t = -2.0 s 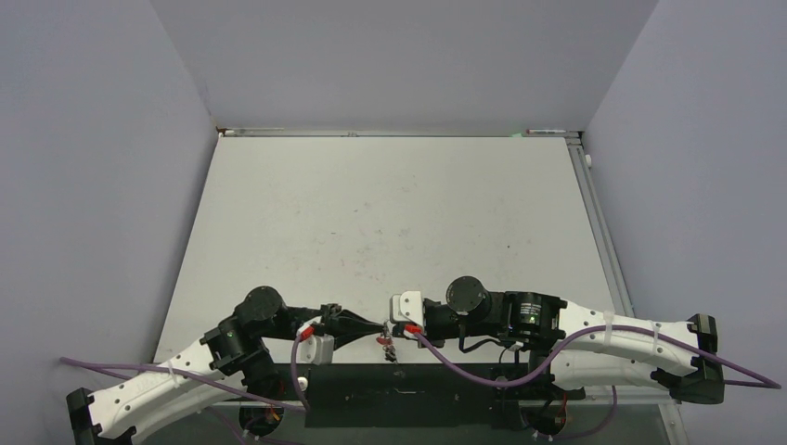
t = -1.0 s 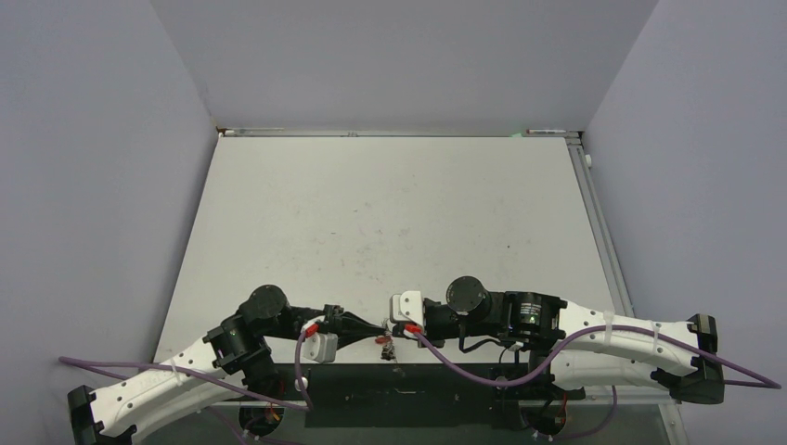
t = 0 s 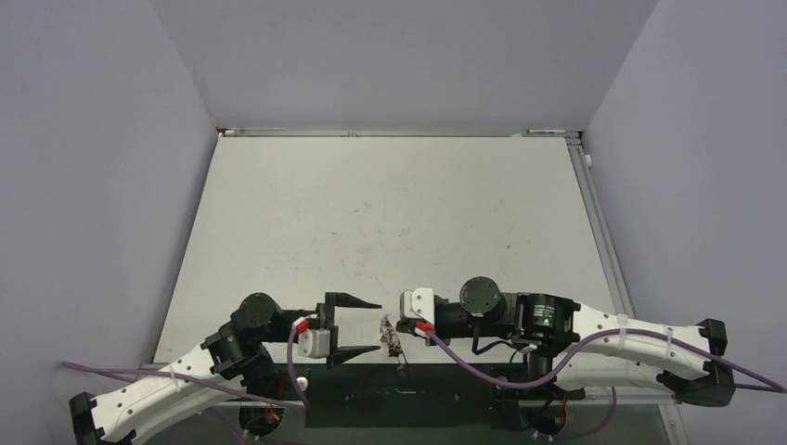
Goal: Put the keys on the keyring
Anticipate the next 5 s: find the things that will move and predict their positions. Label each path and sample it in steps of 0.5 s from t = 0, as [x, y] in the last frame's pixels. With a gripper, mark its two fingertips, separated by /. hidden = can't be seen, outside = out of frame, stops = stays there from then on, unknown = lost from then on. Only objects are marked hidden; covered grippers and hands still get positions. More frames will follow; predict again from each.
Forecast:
metal keyring with keys: [392, 341] [398, 323] [408, 307] [401, 311] [396, 315] [396, 313] [394, 314] [391, 315] [387, 313] stops
robot's left gripper: [381, 307]/[380, 344] [372, 282]/[377, 310] [362, 244]/[374, 277] [378, 268]/[382, 289] [383, 282]/[384, 298] [384, 284]/[385, 297] [385, 285]/[386, 296] stops
robot's right gripper: [397, 329]/[397, 324] [403, 306]/[403, 301] [412, 287]/[414, 283] [405, 296]/[406, 292] [396, 301]/[397, 296] [393, 297]/[395, 293] [391, 298]/[392, 293] [389, 297]/[390, 293] [386, 298]/[389, 288] [381, 291]/[389, 259] [386, 305]/[387, 285]

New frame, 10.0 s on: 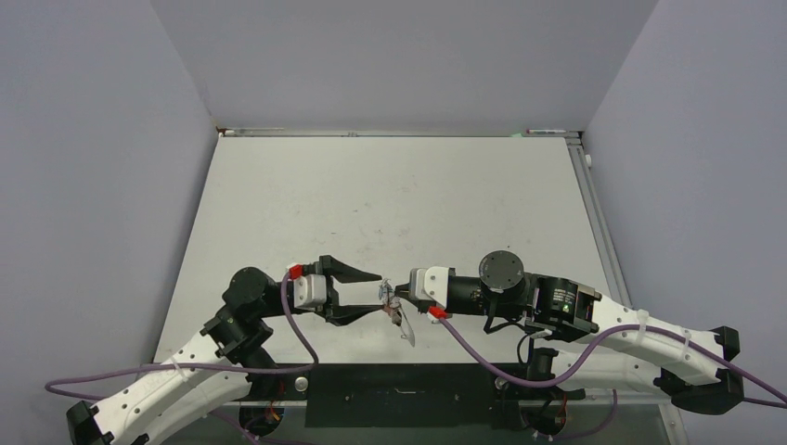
robot's left gripper: [381, 278]/[383, 303] [381, 283]/[383, 296] [383, 288]/[383, 291] stops
robot's right gripper: [395, 292]/[395, 287] [389, 294]/[389, 289] [384, 295]/[384, 290] [383, 293]/[386, 273] [382, 295]/[383, 278] [382, 289]/[383, 284] [385, 291]/[385, 287] [391, 286]/[392, 281] [388, 290]/[388, 285] [386, 292]/[386, 287] [381, 292]/[381, 287]

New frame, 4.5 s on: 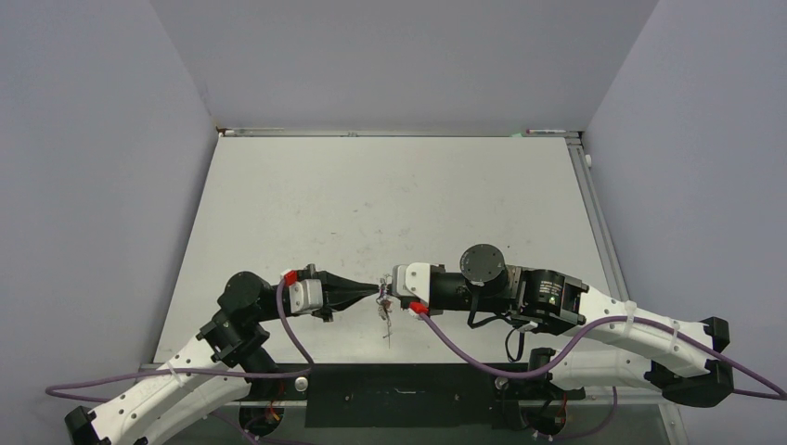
robot's left gripper: [378, 286]/[378, 289] [377, 286]/[378, 289] [376, 284]/[377, 288] [376, 285]/[376, 288] [365, 275]/[370, 294] [364, 279]/[368, 299] [370, 284]/[372, 301] [373, 290]/[374, 299] stops

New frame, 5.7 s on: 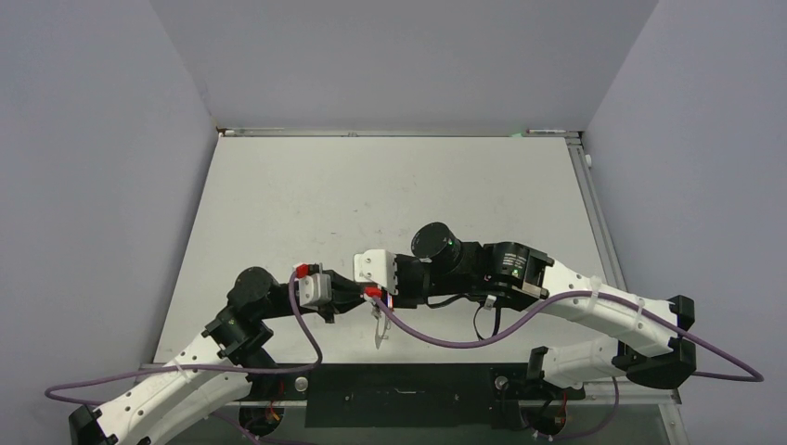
metal keyring with keys: [382, 316] [384, 318] [382, 316] [382, 316] [381, 316] [389, 320] [397, 312] [391, 313] [394, 324] [391, 330] [390, 330]
robot's left gripper: [379, 290]/[380, 293] [379, 290]/[380, 293] [379, 290]/[380, 293] [379, 290]/[380, 293] [379, 290]/[379, 293] [369, 272]/[374, 302] [354, 261]/[365, 302] [348, 258]/[362, 305] [347, 265]/[358, 305] [364, 291]/[366, 314] [371, 299]/[371, 315]
robot's right gripper: [377, 295]/[376, 279] [380, 296]/[379, 281] [382, 296]/[381, 284] [381, 296]/[380, 287] [380, 294]/[380, 289] [387, 296]/[387, 291] [398, 289]/[400, 284] [392, 285]/[394, 280] [388, 298]/[389, 292] [382, 313]/[383, 307] [383, 313]/[383, 308]

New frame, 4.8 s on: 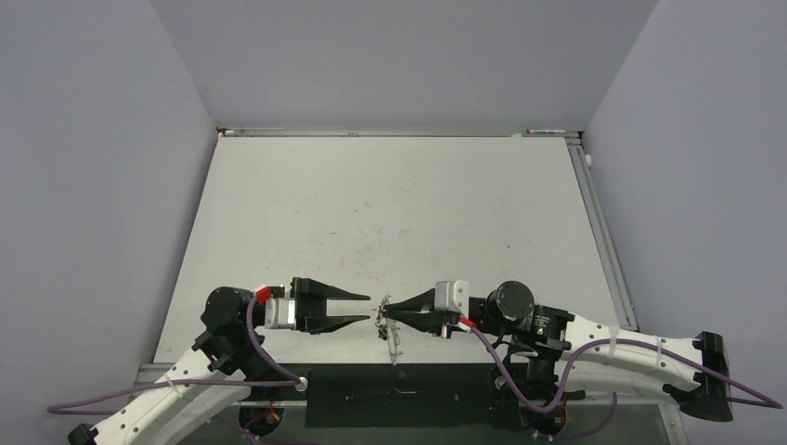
metal keyring with keys: [390, 331] [390, 329] [390, 330] [383, 330] [389, 328] [386, 330] [383, 331] [380, 330] [379, 329] [380, 328] [373, 328]
robot's left gripper: [369, 298]/[369, 314] [374, 300]/[374, 314] [375, 306]/[375, 312] [375, 307]/[375, 311] [375, 307]/[375, 310] [366, 291]/[368, 318] [363, 283]/[366, 310] [370, 290]/[371, 315] [370, 296]/[371, 310] stops

